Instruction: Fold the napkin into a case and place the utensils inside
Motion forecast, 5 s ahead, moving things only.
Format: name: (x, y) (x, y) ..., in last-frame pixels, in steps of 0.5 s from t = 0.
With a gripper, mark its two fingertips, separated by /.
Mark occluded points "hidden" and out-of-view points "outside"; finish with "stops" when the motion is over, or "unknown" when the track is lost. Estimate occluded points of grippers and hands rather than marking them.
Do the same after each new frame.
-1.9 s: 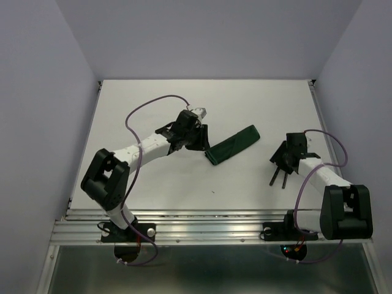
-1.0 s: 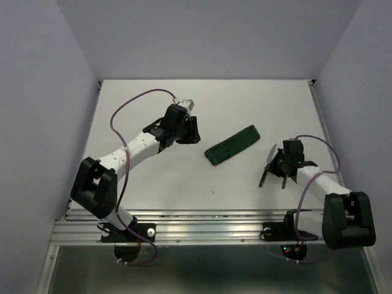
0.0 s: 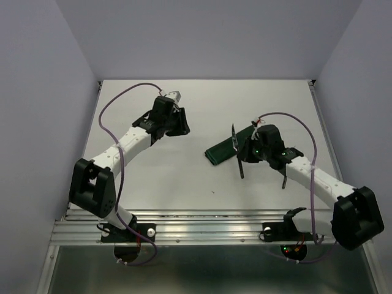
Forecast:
dark green folded napkin: (233, 145) (233, 145) (233, 145) (233, 145) (233, 145) (233, 144) (235, 143) (236, 142) (233, 138) (230, 134) (230, 134)
dark-handled knife: (237, 151) (187, 165) (187, 167) (188, 169) (188, 169) (189, 168) (192, 163) (194, 160) (194, 161) (193, 161) (192, 164)
robot's left gripper: (181, 130)/(189, 130) (150, 117)/(158, 115) (156, 127)/(164, 125) (173, 142)/(179, 140) (174, 155)/(180, 153) (170, 162)/(175, 161) (172, 155)/(179, 155) (182, 135)/(189, 135) (182, 143)/(188, 142) (176, 157)/(182, 157) (186, 153)/(193, 155)
robot's right gripper: (237, 156)/(237, 156) (192, 167)/(192, 167) (191, 172)/(198, 165) (201, 181)/(208, 176) (206, 179)/(214, 176) (207, 168)/(215, 165) (229, 147)/(239, 147) (245, 147)/(254, 150) (251, 143)/(260, 146) (246, 129)/(254, 131) (252, 132)/(261, 135)

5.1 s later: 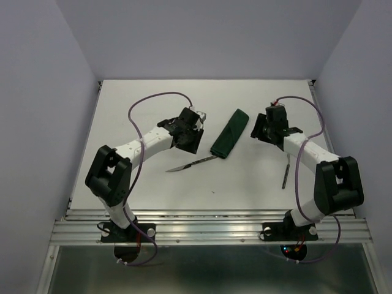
dark green folded napkin: (230, 134) (230, 134) (230, 129) (229, 127) (228, 124) (227, 123) (230, 132) (232, 136) (233, 137) (233, 140) (229, 148)
dark-handled knife: (192, 164) (192, 164) (193, 165) (188, 160) (182, 156) (178, 151) (181, 147) (201, 145) (213, 147) (217, 149) (215, 154)
robot's left gripper: (189, 149)/(196, 151) (195, 158)/(201, 163) (196, 161)/(198, 163) (192, 169)/(194, 170) (182, 150)/(184, 151) (178, 143)/(180, 143) (178, 141)/(180, 141) (200, 136)/(202, 136) (215, 143)/(217, 143) (219, 143)/(221, 143) (218, 147)/(220, 147)
robot's right gripper: (253, 133)/(262, 136) (253, 135)/(263, 138) (253, 136)/(262, 140) (251, 137)/(261, 140) (220, 114)/(229, 116) (203, 112)/(211, 114) (204, 139)/(212, 141) (216, 123)/(225, 124) (235, 109)/(244, 113) (232, 109)/(239, 112) (233, 120)/(240, 125)

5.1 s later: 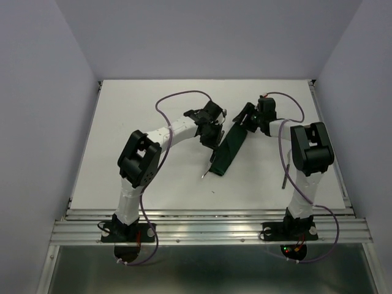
robot's left gripper: (216, 149)/(217, 149) (214, 153)/(216, 153) (215, 156)/(217, 157) (215, 160)/(217, 161) (217, 158)/(219, 158) (221, 156)/(222, 156) (223, 154)/(224, 154) (223, 148)/(224, 149) (223, 147)/(225, 148) (222, 146)/(223, 147) (219, 146)/(223, 148)

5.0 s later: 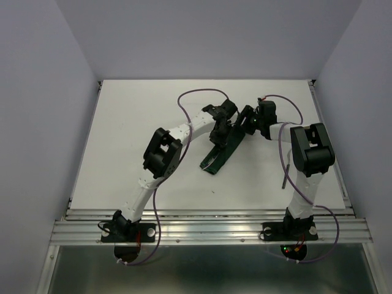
robot's left gripper: (219, 146)/(223, 148) (216, 148)/(220, 150) (213, 147)/(218, 149) (213, 149)/(217, 151) (214, 151)/(215, 152) (215, 145)/(217, 146) (215, 146)/(217, 147) (214, 145)/(219, 148) (210, 147)/(217, 151) (207, 146)/(215, 150) (199, 133)/(208, 136)
robot's right gripper: (230, 123)/(237, 128) (230, 124)/(237, 128) (229, 124)/(236, 128) (229, 124)/(236, 128) (229, 124)/(236, 128) (229, 124)/(236, 128) (229, 124)/(236, 129) (229, 125)/(236, 129) (235, 123)/(243, 128) (261, 115)/(273, 122) (286, 149)/(297, 160)

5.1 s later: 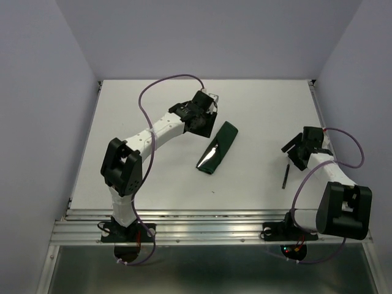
dark-handled fork: (288, 167) (288, 167) (268, 162) (266, 158) (263, 154) (263, 155) (263, 156) (263, 156) (263, 156) (260, 156) (253, 155)
robot's left gripper: (200, 132)/(209, 135) (201, 133)/(210, 135) (200, 133)/(210, 136) (192, 131)/(201, 133) (189, 129)/(198, 131) (189, 130)/(198, 132) stops
robot's right gripper: (285, 151)/(295, 162) (278, 161)/(287, 172) (251, 157)/(260, 166) (250, 139)/(262, 144) (253, 143)/(266, 141) (251, 150)/(262, 143) (251, 154)/(261, 146) (250, 151)/(261, 142) (250, 162)/(259, 155) (253, 158)/(255, 157) (248, 148)/(249, 148)

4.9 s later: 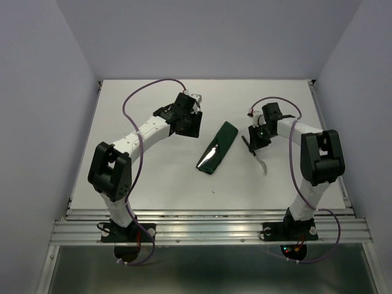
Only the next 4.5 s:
dark-handled fork: (255, 156) (251, 152) (251, 151) (246, 150) (238, 149) (238, 149) (238, 149) (238, 149) (237, 150) (230, 148)
robot's left gripper: (189, 133)/(199, 135) (189, 135)/(198, 137) (189, 135)/(199, 137) (187, 130)/(197, 132) (192, 131)/(202, 132) (231, 136)/(240, 139) (238, 147)/(245, 150) (237, 148)/(243, 150) (240, 149)/(240, 149) (231, 143)/(231, 143)
robot's right gripper: (249, 150)/(250, 150) (247, 145)/(250, 147) (259, 144)/(265, 145) (249, 152)/(254, 152) (247, 151)/(253, 151) (274, 142)/(283, 146) (278, 141)/(288, 146) (277, 141)/(287, 145) (276, 141)/(286, 146) (273, 141)/(283, 146)

